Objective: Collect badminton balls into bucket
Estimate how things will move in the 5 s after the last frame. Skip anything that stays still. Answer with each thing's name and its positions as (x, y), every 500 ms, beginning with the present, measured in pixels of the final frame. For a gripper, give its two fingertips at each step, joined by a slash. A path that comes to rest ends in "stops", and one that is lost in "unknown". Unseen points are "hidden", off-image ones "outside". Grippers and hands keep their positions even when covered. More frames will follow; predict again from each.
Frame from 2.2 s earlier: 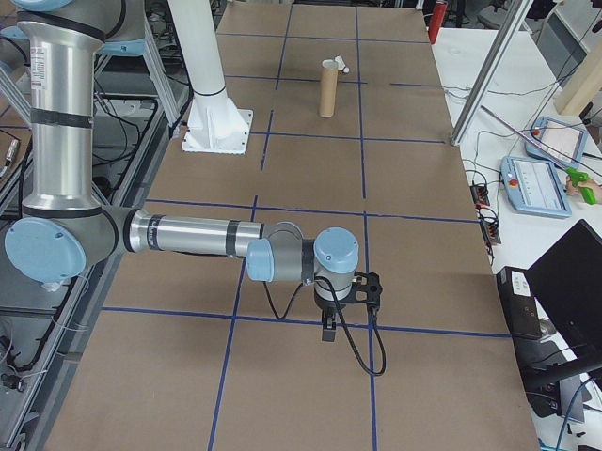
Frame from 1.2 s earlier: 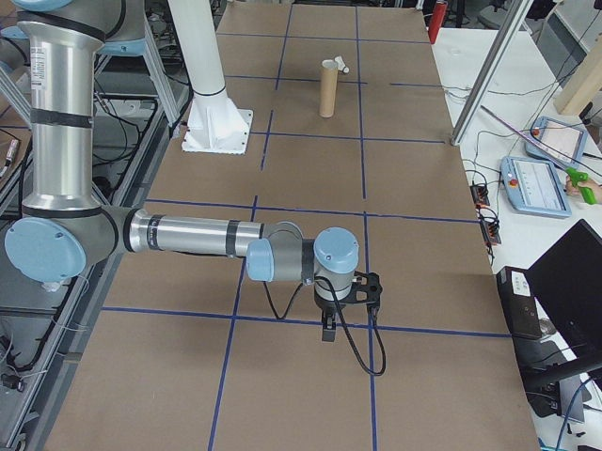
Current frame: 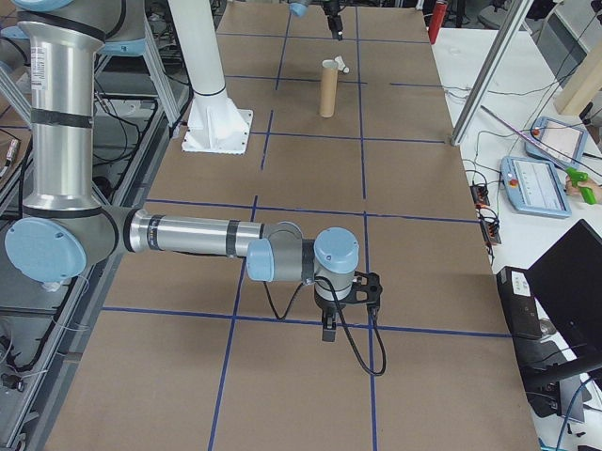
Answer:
white badminton shuttlecock: (341, 65) (341, 65) (341, 65) (341, 65) (341, 65) (340, 57) (338, 43) (336, 29) (334, 19) (331, 13) (328, 16)
right gripper (far arm): (335, 39)/(341, 39) (333, 48)/(341, 47) (332, 57)/(341, 55) (335, 60)/(342, 57) (338, 62)/(343, 60) (338, 55)/(343, 53) (338, 41)/(341, 39) (337, 27)/(340, 25) (335, 18)/(338, 16) (332, 12)/(335, 10) (329, 15)/(331, 13)

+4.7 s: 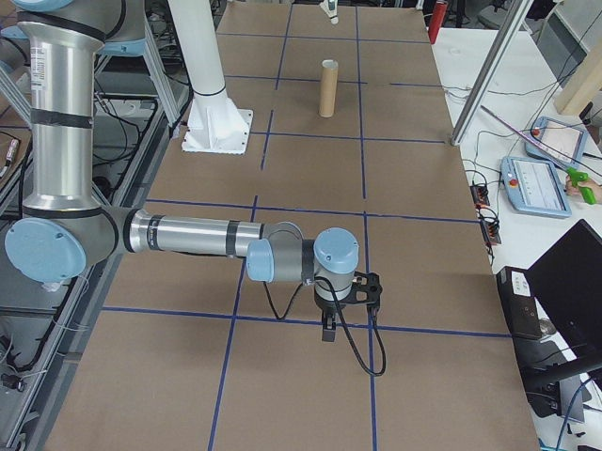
white badminton shuttlecock: (330, 10) (327, 20) (323, 30) (327, 36) (330, 43) (329, 53) (328, 61) (330, 65) stops
right gripper (far arm): (331, 9)/(334, 8) (327, 19)/(329, 17) (323, 29)/(324, 26) (326, 37)/(327, 34) (329, 44)/(329, 41) (327, 51)/(328, 48) (325, 57)/(326, 54) (323, 61)/(324, 56) (332, 54)/(333, 48) (350, 36)/(351, 32) (356, 27)/(357, 23)

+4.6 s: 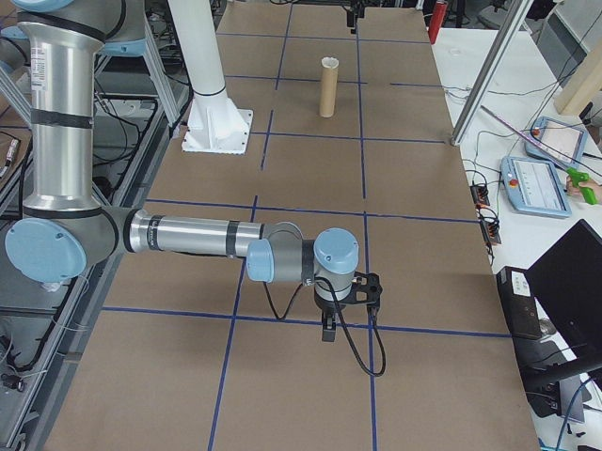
right gripper (far arm): (353, 34)/(354, 30) (357, 26)/(357, 23) (360, 19)/(361, 15) outside outside outside outside outside outside outside outside

